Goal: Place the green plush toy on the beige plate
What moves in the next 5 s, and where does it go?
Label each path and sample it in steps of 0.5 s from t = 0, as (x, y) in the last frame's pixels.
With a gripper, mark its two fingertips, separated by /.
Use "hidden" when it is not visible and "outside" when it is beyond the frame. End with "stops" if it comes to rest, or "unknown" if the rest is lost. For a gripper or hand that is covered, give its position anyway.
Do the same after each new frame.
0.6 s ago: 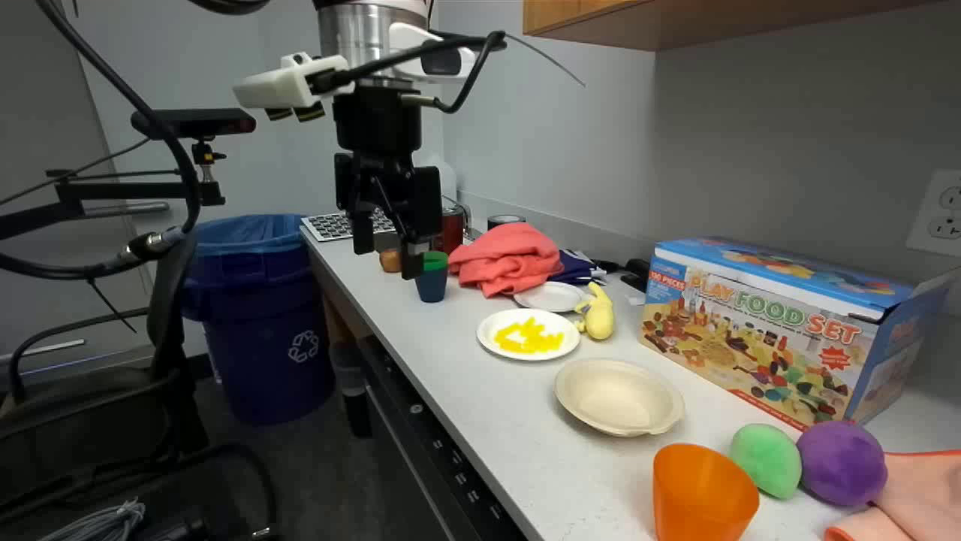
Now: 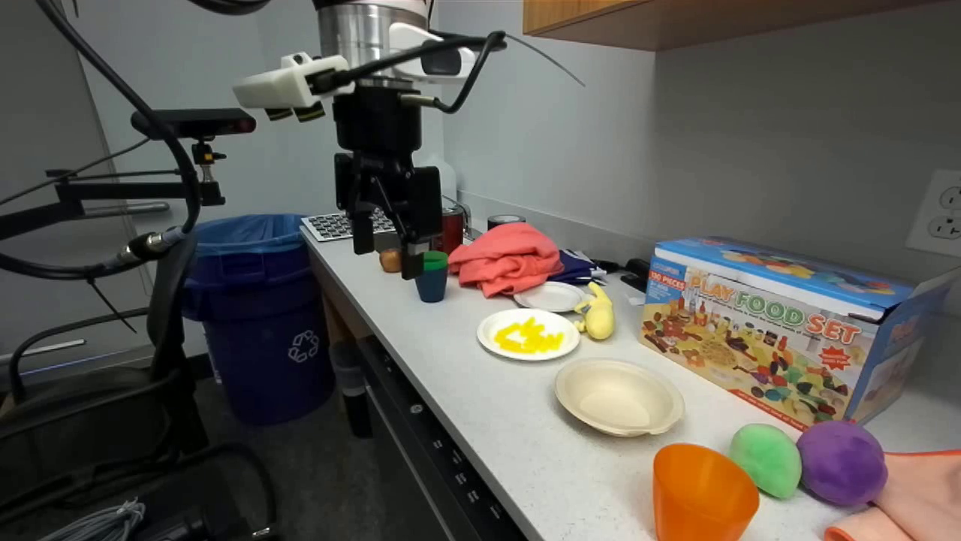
robot gripper: (363, 251)/(411, 277) (371, 255)/(419, 281) (379, 260)/(428, 286) (404, 266)/(451, 294) (490, 278)/(533, 309) (536, 285)/(578, 317) (552, 298)/(597, 333) (612, 334)/(669, 380) (701, 366)/(762, 419) (740, 400)/(797, 458) (754, 421)/(797, 474)

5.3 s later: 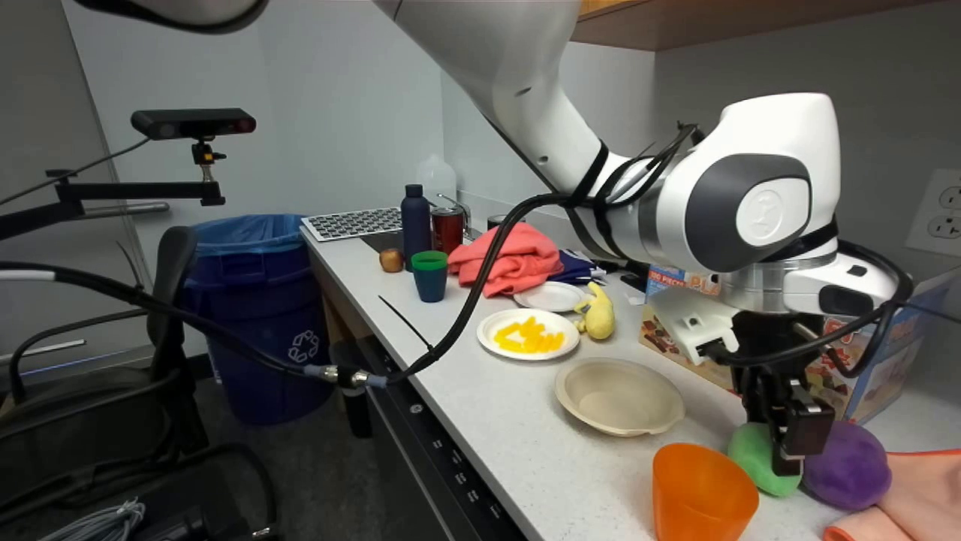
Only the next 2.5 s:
green plush toy: (766, 460) (710, 411) (654, 363) (601, 344) (587, 365) (605, 396)
robot gripper: (758, 431)/(785, 473) (705, 390)/(726, 422) (651, 349)/(667, 371) (599, 335)/(610, 350) (587, 355)/(598, 370) (583, 338)/(617, 367)

